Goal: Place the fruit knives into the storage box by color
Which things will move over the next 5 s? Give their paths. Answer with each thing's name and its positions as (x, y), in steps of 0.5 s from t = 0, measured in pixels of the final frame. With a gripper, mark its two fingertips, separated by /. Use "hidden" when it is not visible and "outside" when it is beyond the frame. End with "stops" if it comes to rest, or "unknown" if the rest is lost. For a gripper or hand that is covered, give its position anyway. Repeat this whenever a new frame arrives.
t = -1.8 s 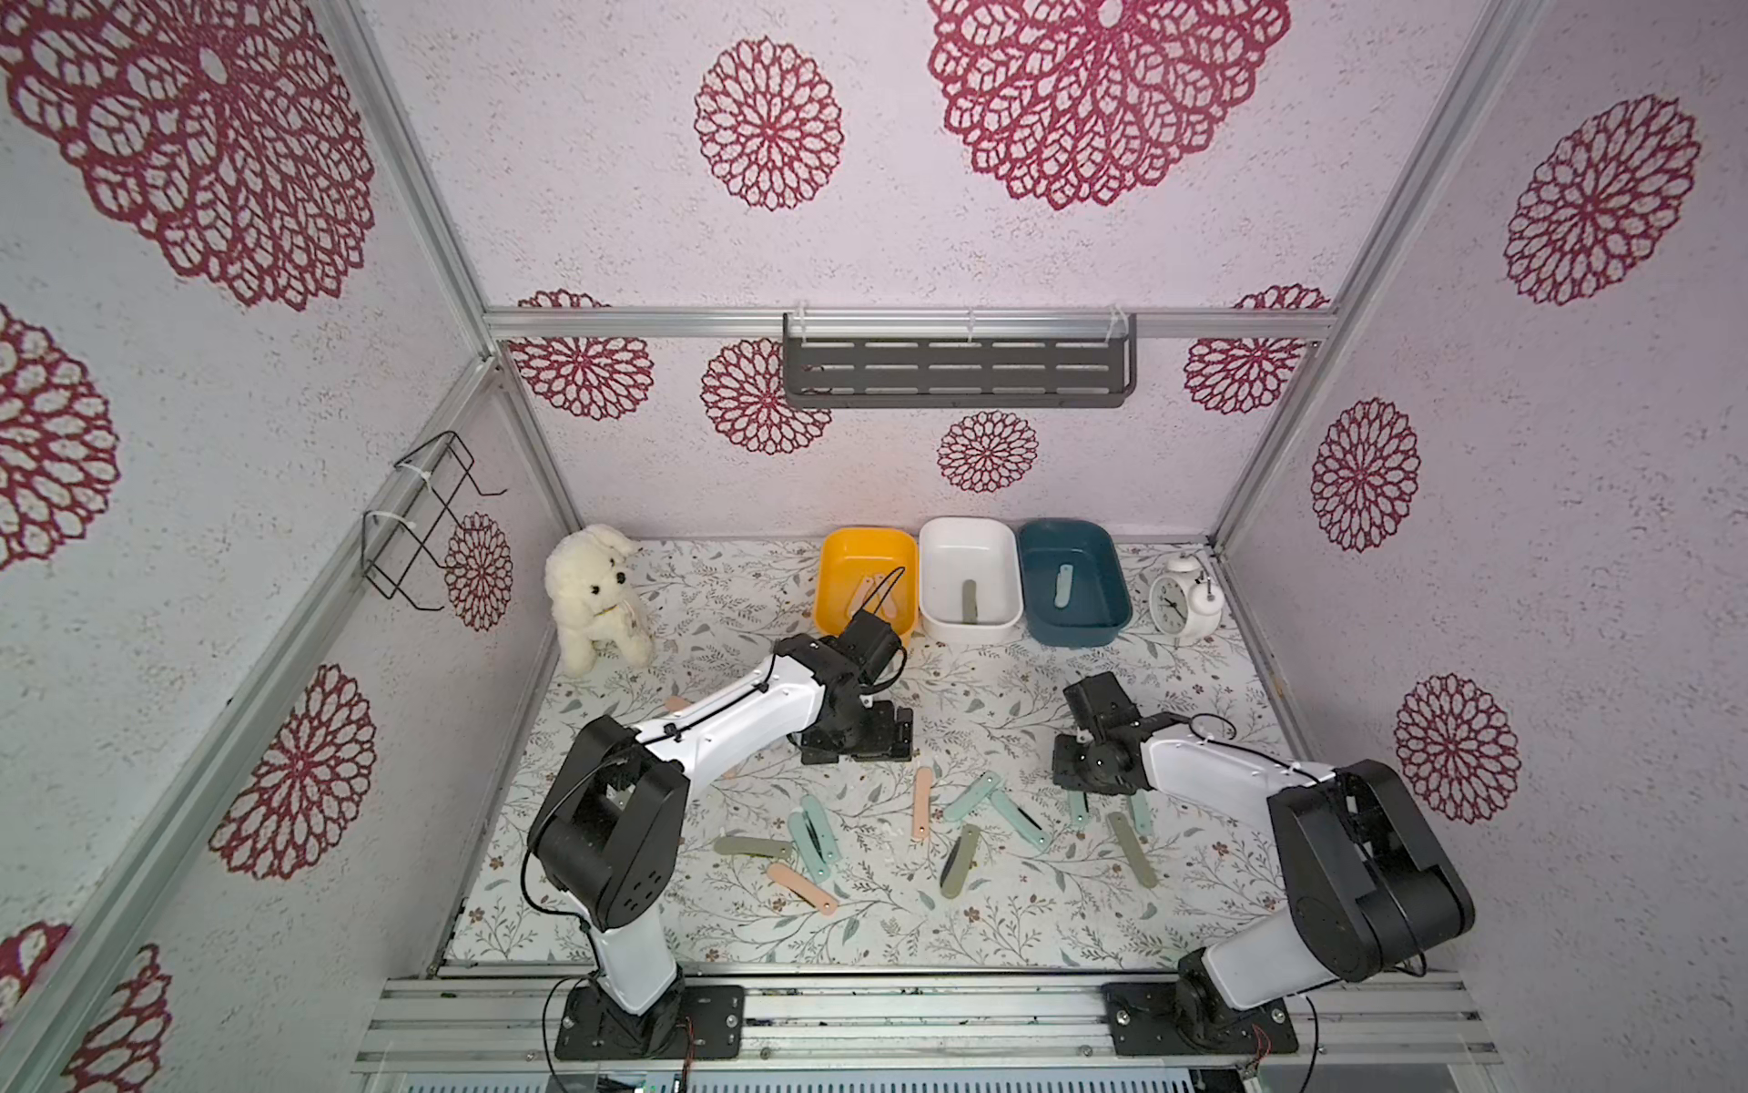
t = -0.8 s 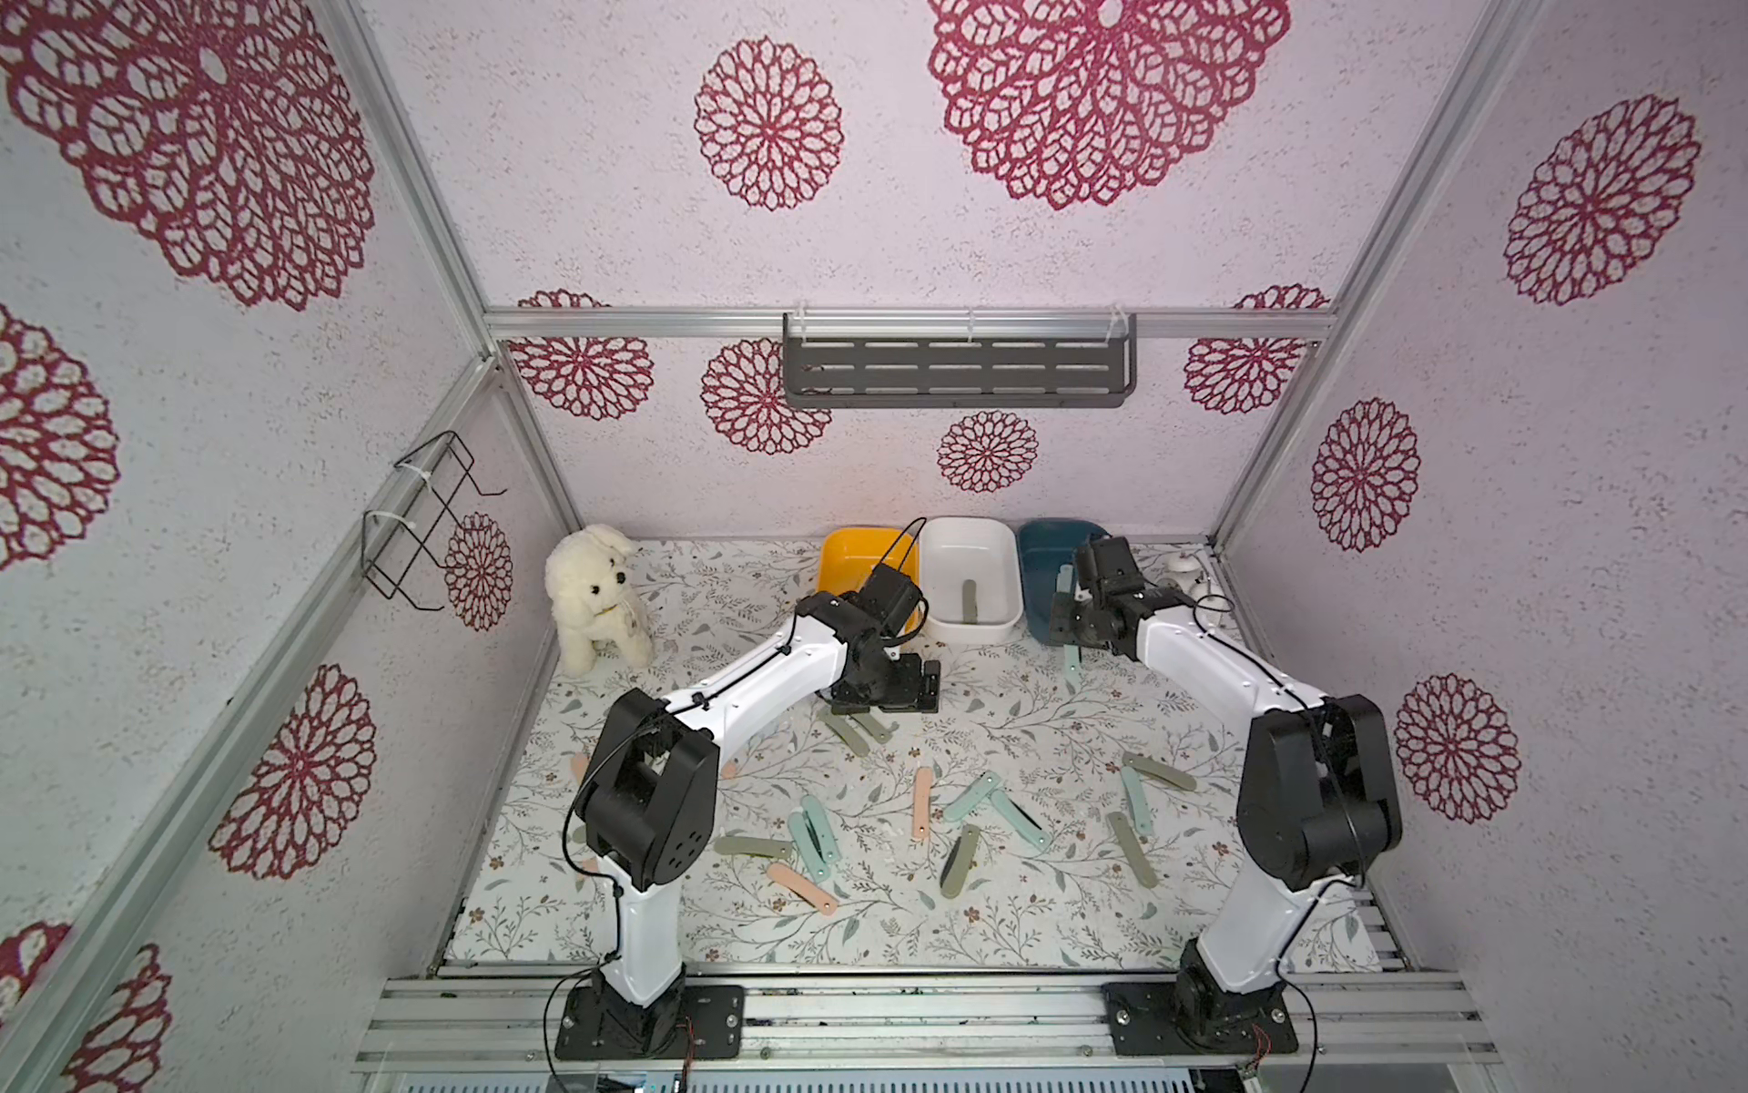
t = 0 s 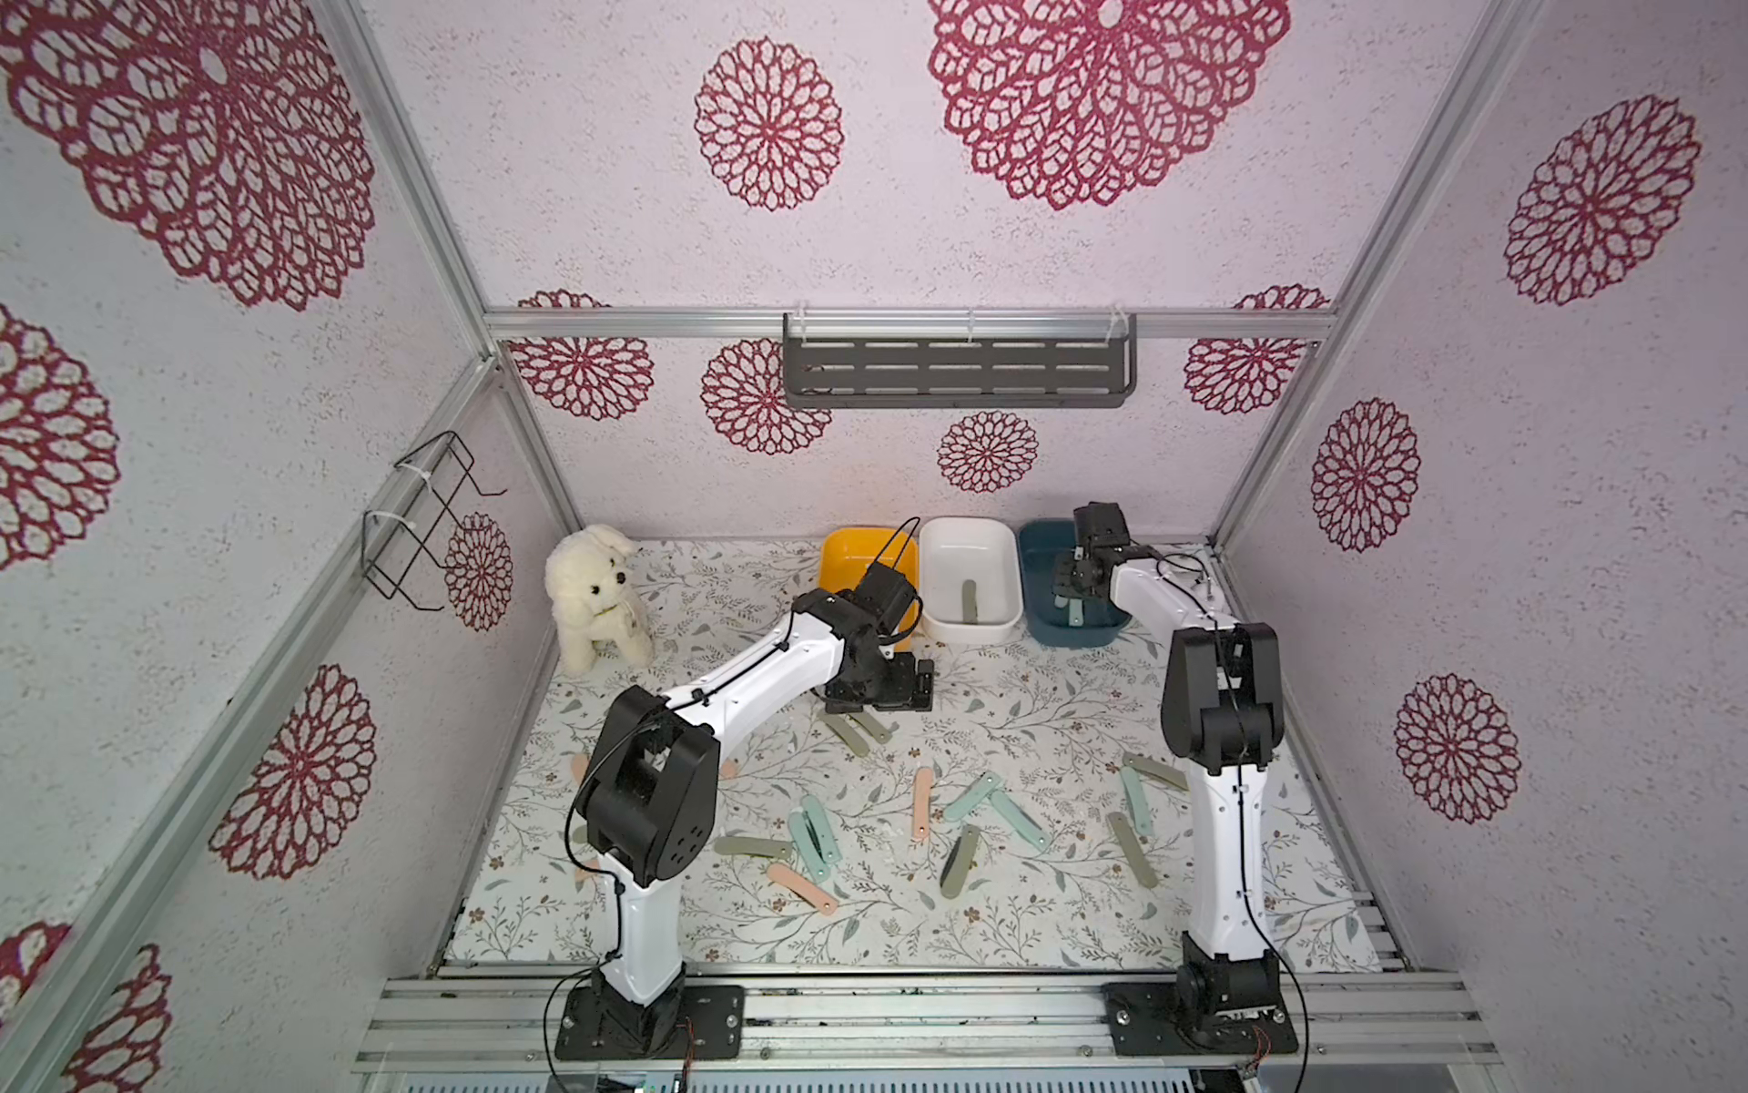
olive folding fruit knife: (871, 724) (871, 724) (871, 724) (871, 724) (871, 724) (871, 724) (871, 724) (868, 726) (887, 693) (922, 638) (950, 594)
robot's left gripper: (862, 706)/(927, 703) (847, 717)/(912, 708) (833, 717)/(892, 703) (835, 725)/(882, 709) (844, 720)/(883, 706) (846, 724)/(873, 714) (849, 723)/(873, 715) (857, 725)/(871, 721) (857, 718)/(871, 715) (923, 583)/(938, 582) (948, 581)/(961, 581)
robot's right gripper: (1071, 578)/(1084, 580) (1054, 578)/(1086, 583) (1018, 671)/(1078, 672) (996, 733)/(1057, 728) (987, 735)/(1045, 729) (987, 738)/(1045, 731) (986, 741)/(1044, 735) (986, 741)/(1044, 734) (989, 730)/(1047, 726) (1004, 697)/(1064, 698) (1014, 691)/(1073, 695)

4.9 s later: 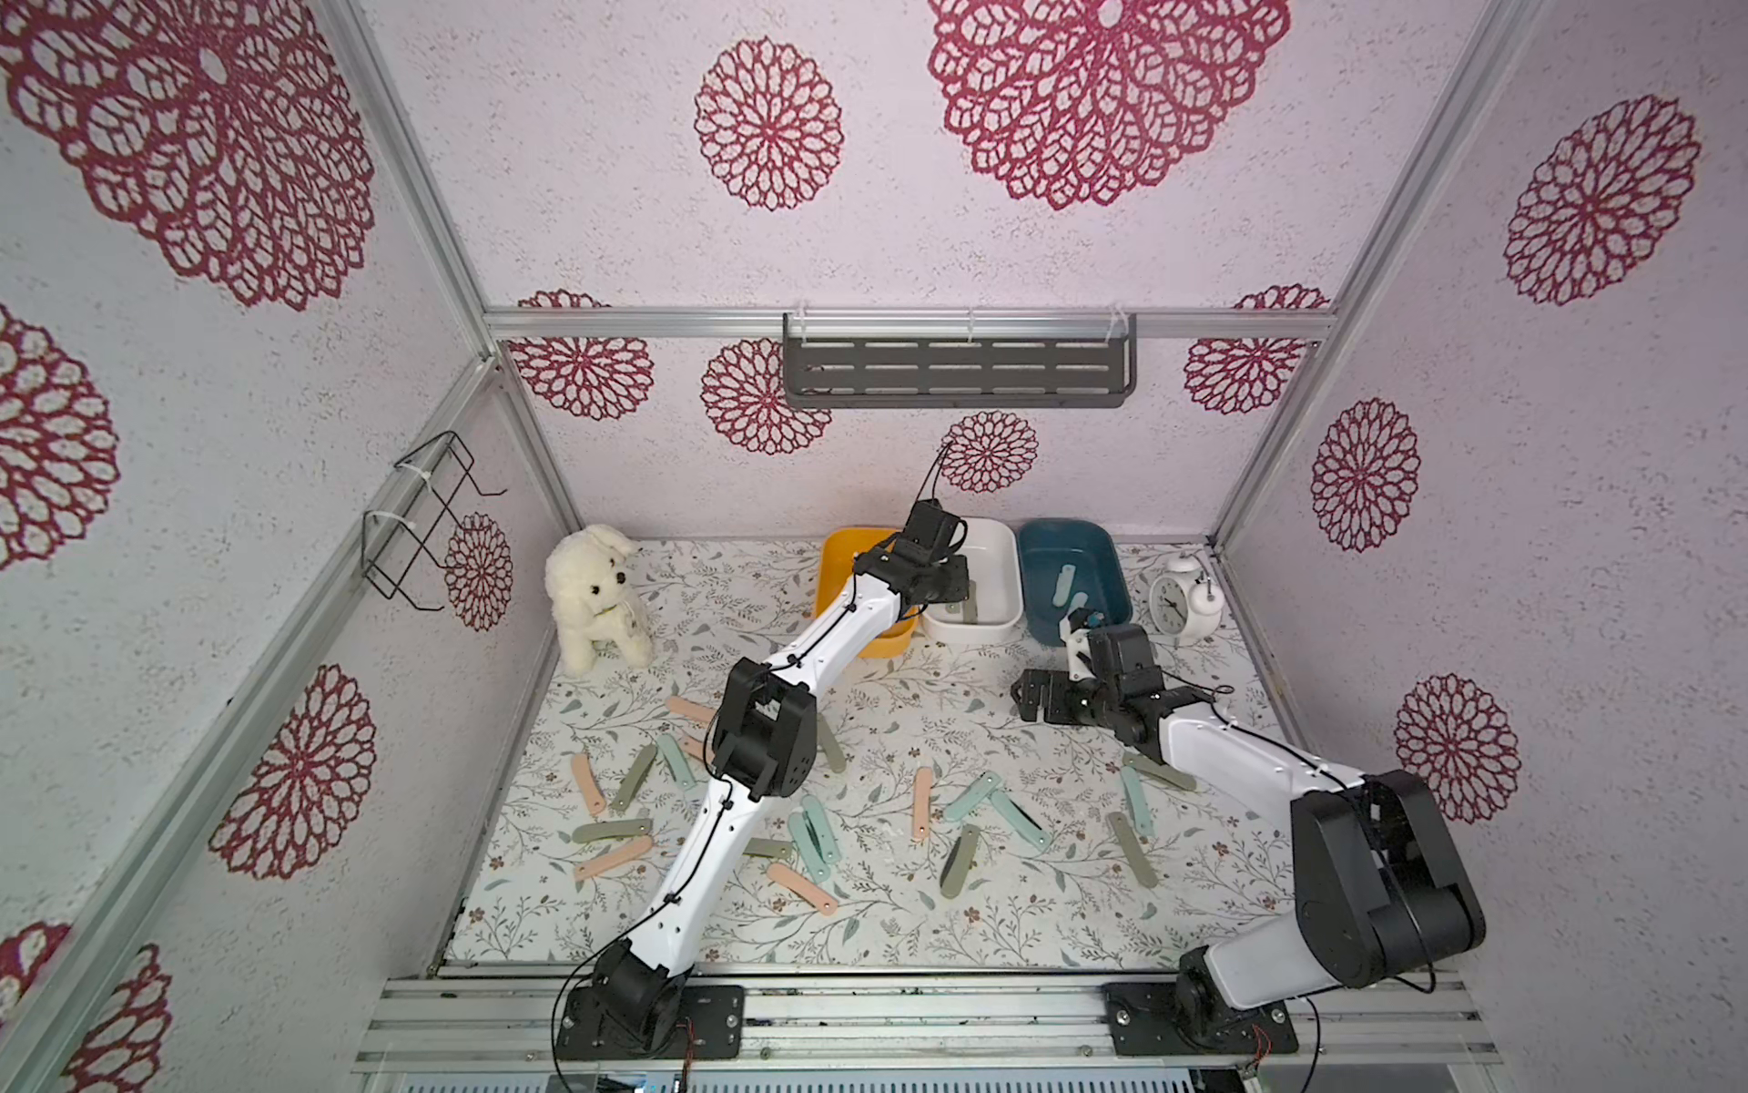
olive folding fruit knife: (828, 741) (828, 741) (828, 741) (828, 741) (828, 741) (828, 741) (892, 669) (956, 598) stops
robot's left gripper: (946, 579)/(959, 578) (951, 583)/(972, 581) (919, 588)/(972, 577) (828, 721)/(883, 706) (812, 761)/(846, 749) (828, 758)/(842, 753) (890, 665)/(904, 661) (950, 597)/(963, 595) (950, 604)/(990, 595) (936, 604)/(996, 592) (912, 654)/(972, 643)
robot's right gripper: (1013, 691)/(1072, 695) (1015, 690)/(1074, 695) (1007, 716)/(1068, 716) (981, 777)/(1042, 765) (978, 767)/(1040, 756) (974, 757)/(1035, 747) (989, 724)/(1050, 721) (1004, 707)/(1064, 709) (1004, 712)/(1061, 713) (994, 798)/(1045, 795) (1000, 834)/(1047, 825)

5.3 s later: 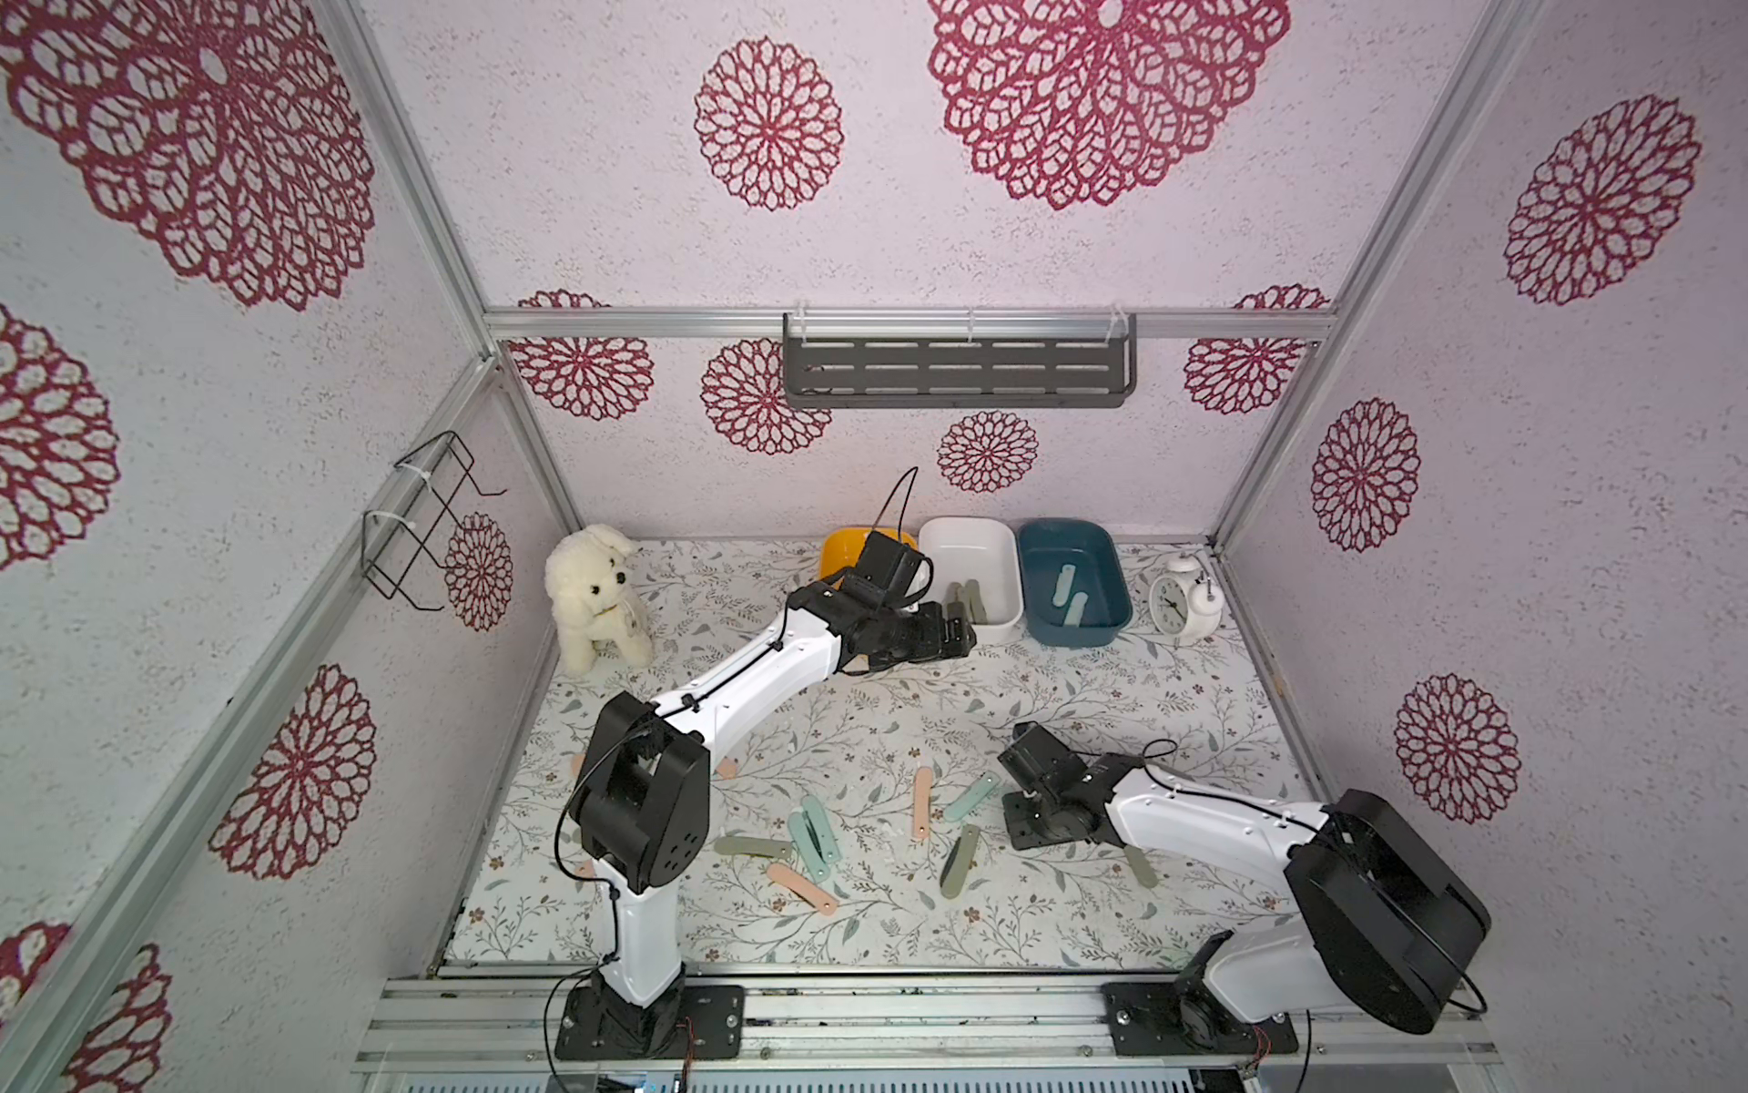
mint folding fruit knife: (1016, 817) (1024, 812) (1032, 809) (1041, 805) (1050, 802) (1054, 797) (1057, 754) (1061, 679) (1064, 619) (1068, 598) (1069, 594)
robot's left gripper: (914, 650)/(975, 639) (912, 649)/(973, 639) (910, 650)/(971, 640) (911, 645)/(972, 636) (912, 639)/(974, 629) (911, 639)/(972, 629) (909, 642)/(971, 632) (903, 639)/(963, 627) (897, 639)/(957, 626) (879, 653)/(941, 640) (856, 675)/(920, 666)
robot's right gripper: (1012, 827)/(1043, 823) (1008, 806)/(1028, 804) (1028, 798)/(1047, 797) (1025, 795)/(1059, 796) (1031, 803)/(1060, 803) (1037, 801)/(1058, 801) (1037, 776)/(1058, 776) (1056, 641)/(1077, 643) (1073, 579)/(1092, 582) (1061, 578)/(1096, 582) (1047, 588)/(1100, 590)

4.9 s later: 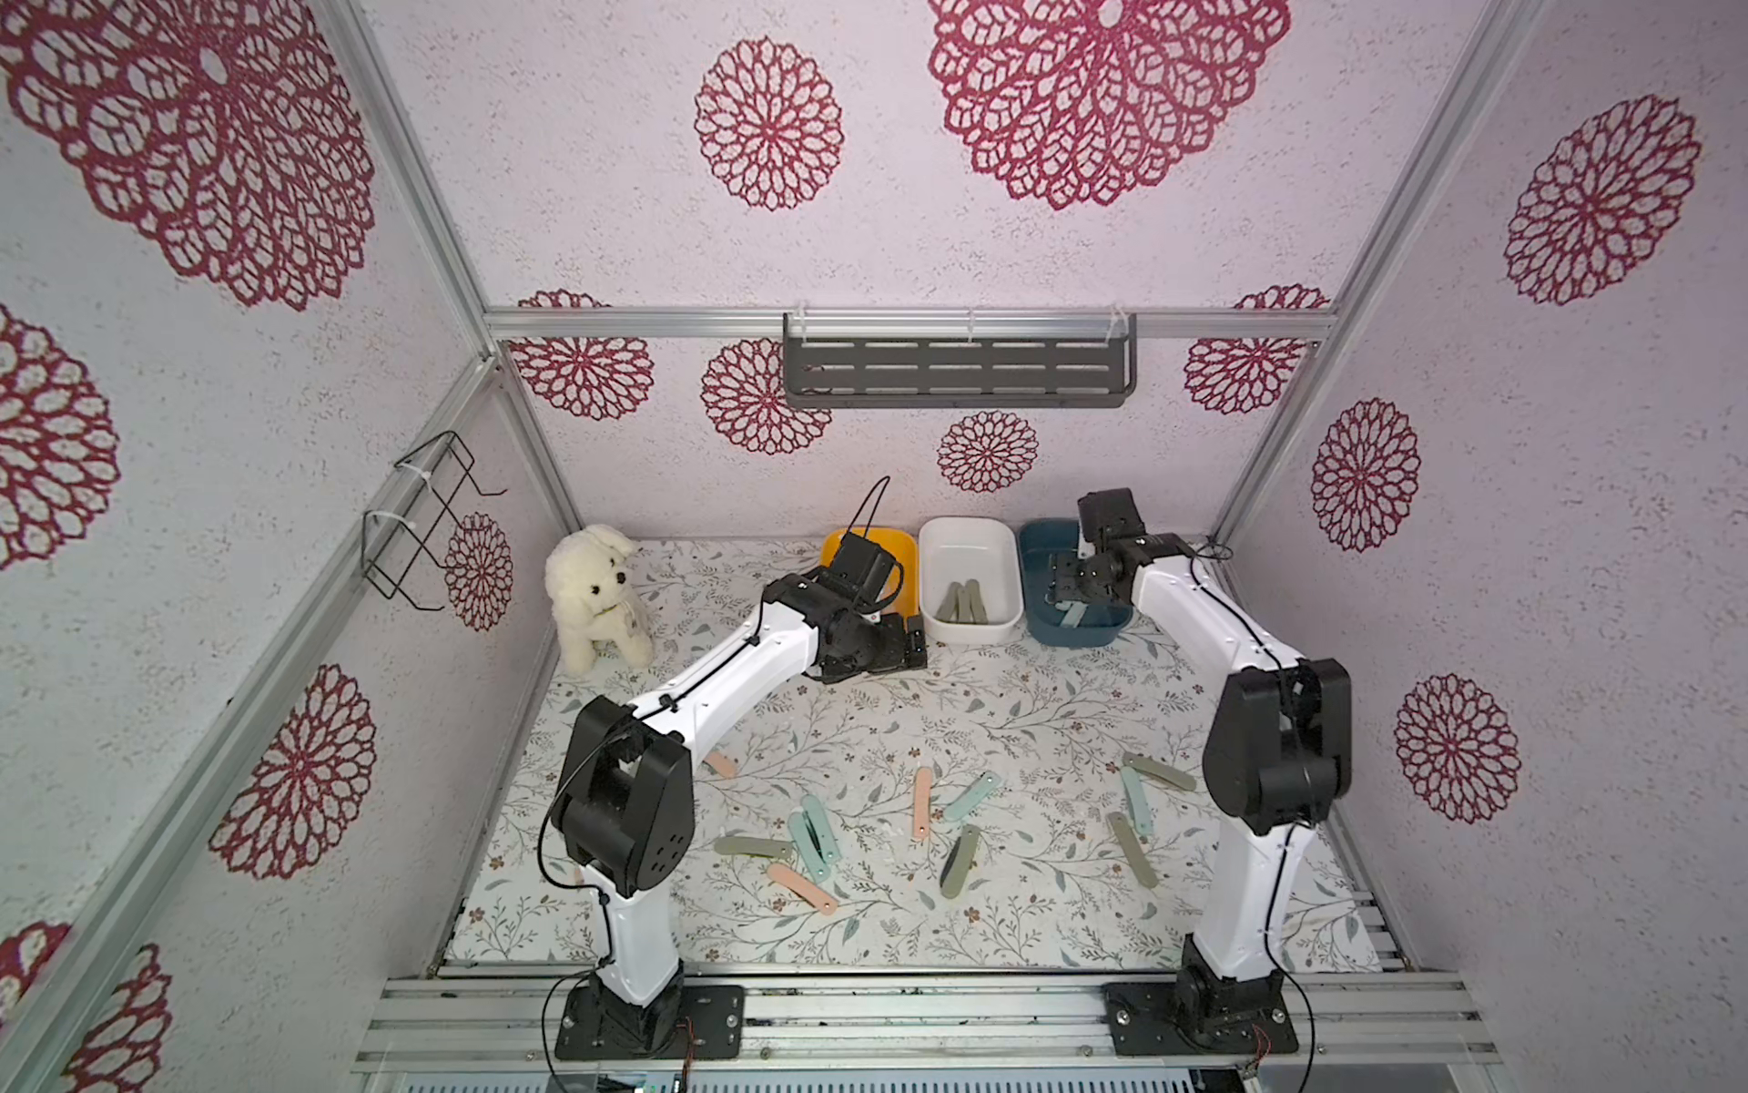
robot's left gripper: (862, 667)/(926, 657) (838, 724)/(905, 718) (817, 741)/(885, 735) (811, 741)/(878, 734) (803, 747)/(870, 739) (795, 741)/(861, 731) (792, 735)/(858, 725) (791, 733)/(856, 723) (792, 728)/(857, 718) (808, 719)/(872, 708) (832, 701)/(894, 688)
robot's right gripper: (1054, 583)/(1103, 586) (996, 701)/(1054, 692) (970, 796)/(1025, 785) (953, 822)/(1005, 816) (938, 803)/(984, 799) (943, 791)/(975, 782) (955, 802)/(986, 791) (957, 810)/(975, 805) (967, 810)/(983, 806) (978, 790)/(994, 787) (994, 793)/(1010, 791)

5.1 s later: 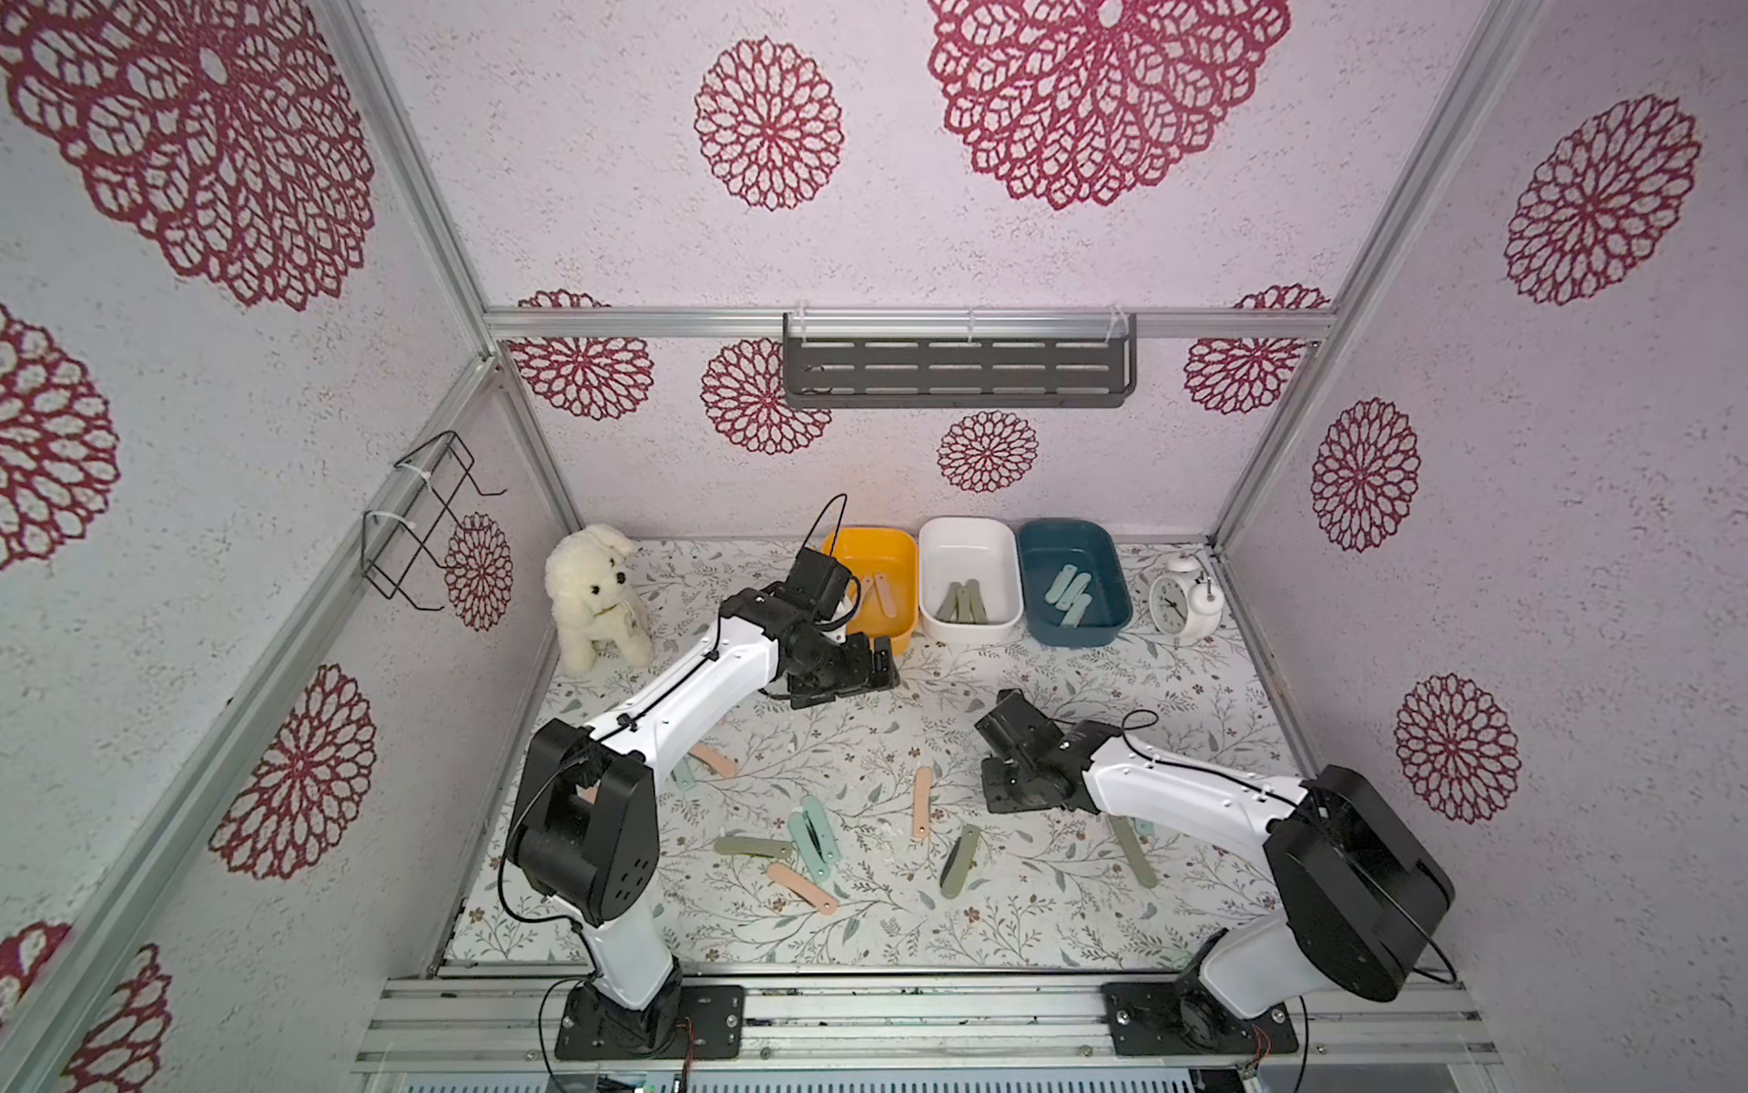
mint folding fruit knife: hidden (1022, 773) (1016, 708) (1050, 611) (1059, 587) stops
pink folding fruit knife: (920, 803) (920, 803) (920, 803) (920, 803) (920, 803) (920, 803) (920, 803) (920, 803) (919, 803) (909, 798) (893, 762)
robot's left gripper: (835, 695)/(897, 681) (853, 686)/(914, 669) (851, 677)/(911, 659) (851, 676)/(909, 660) (847, 681)/(906, 667) (835, 689)/(897, 683) (866, 760)/(929, 769) (892, 796)/(941, 811) (898, 803)/(928, 812) (901, 806)/(919, 809) (884, 786)/(899, 789)
robot's right gripper: (999, 790)/(1015, 788) (1011, 784)/(1027, 784) (1006, 724)/(1022, 724) (1034, 622)/(1049, 623) (1066, 586)/(1081, 588) (1054, 591)/(1081, 593) (1045, 619)/(1102, 624) (1025, 708)/(1089, 710) (1017, 689)/(1080, 692) (1005, 695)/(1069, 695) (996, 698)/(1060, 698)

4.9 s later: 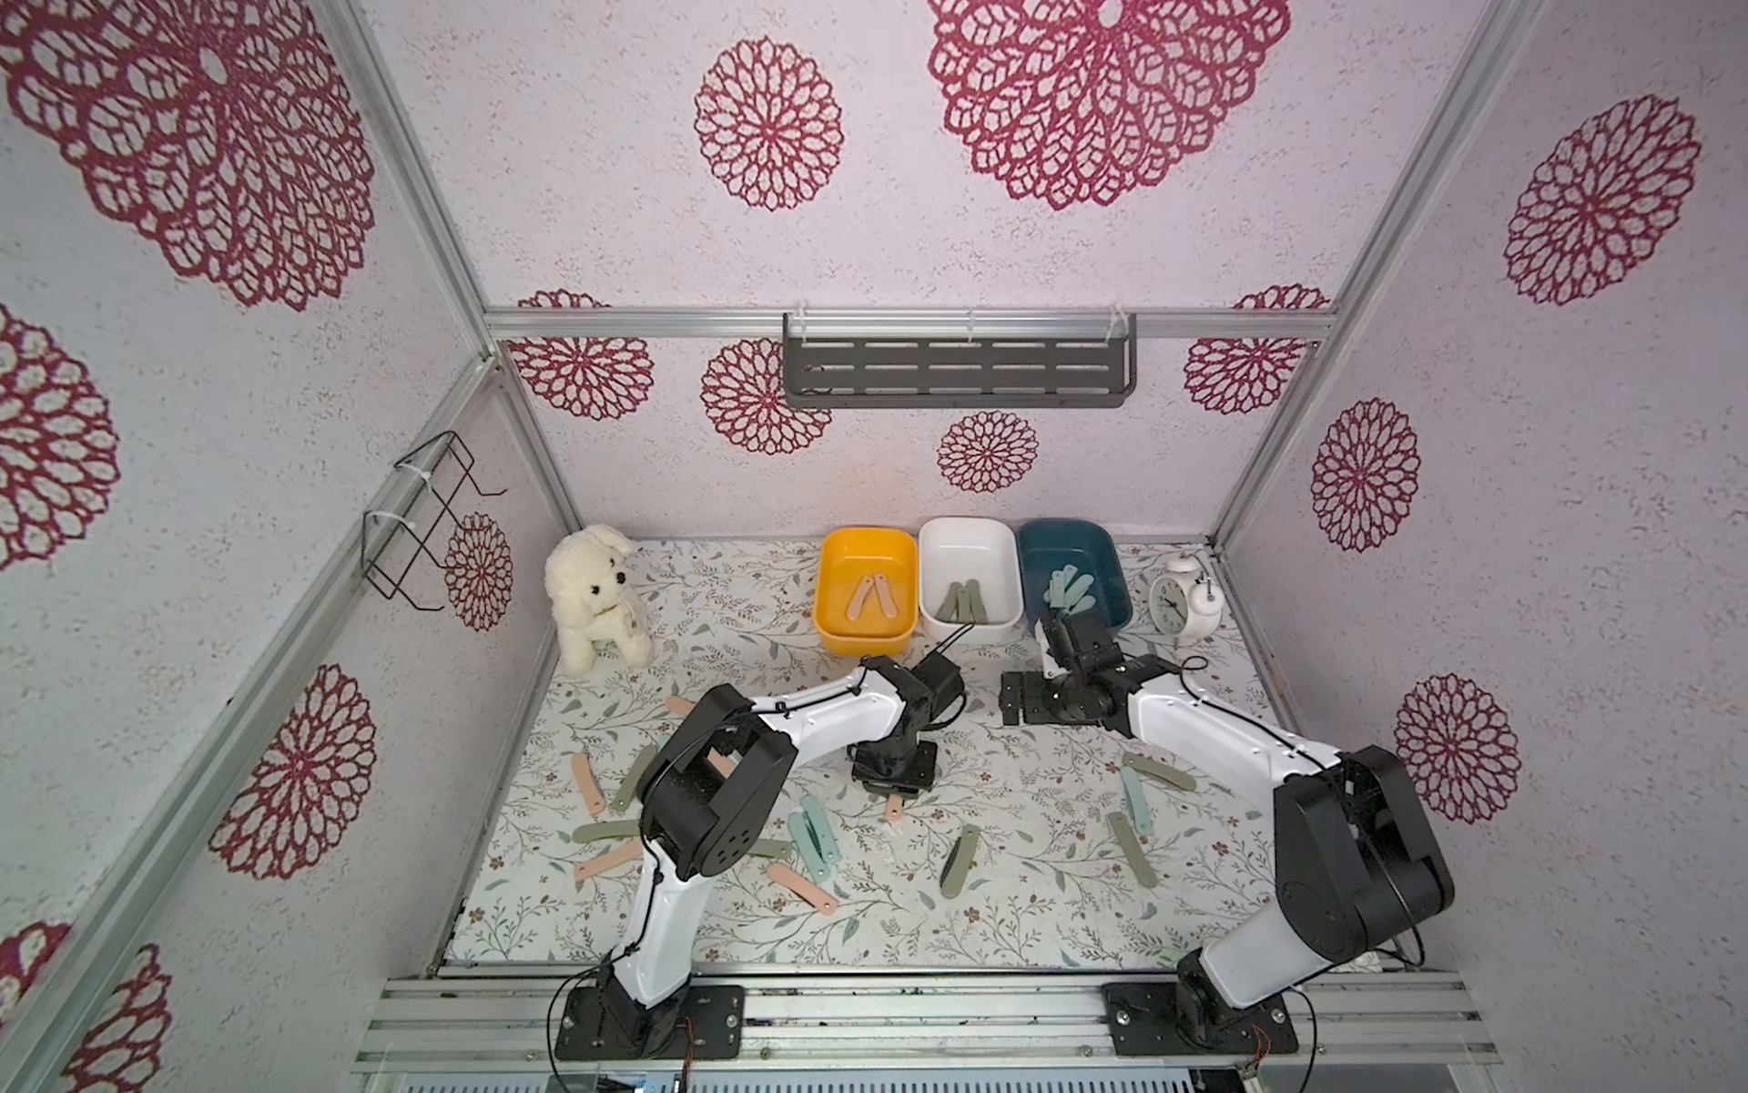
pink folding fruit knife: (896, 787) (882, 664) (858, 607) (860, 612) hidden hidden hidden (863, 607) stops
olive folding fruit knife: (959, 861) (959, 861) (959, 861) (959, 861) (959, 861) (959, 861) (951, 855) (943, 849) (940, 845) (953, 805) (973, 636)
robot's left gripper: (889, 792)/(904, 795) (873, 667)/(889, 669) (847, 608)/(861, 609) (846, 602)/(874, 605) (857, 613)/(922, 608) (830, 660)/(896, 655) (820, 672)/(887, 667) (818, 670)/(884, 664) (811, 681)/(876, 674) (807, 676)/(872, 668) (810, 645)/(874, 633)
robot's right gripper: (1000, 703)/(1065, 703) (979, 681)/(1042, 680) (971, 668)/(1032, 666) (994, 718)/(1056, 712) (976, 805)/(1034, 802) (944, 876)/(991, 871) (933, 852)/(963, 845) (922, 832)/(948, 826) (927, 819)/(942, 815) (940, 795)/(956, 792) (964, 588)/(979, 587)

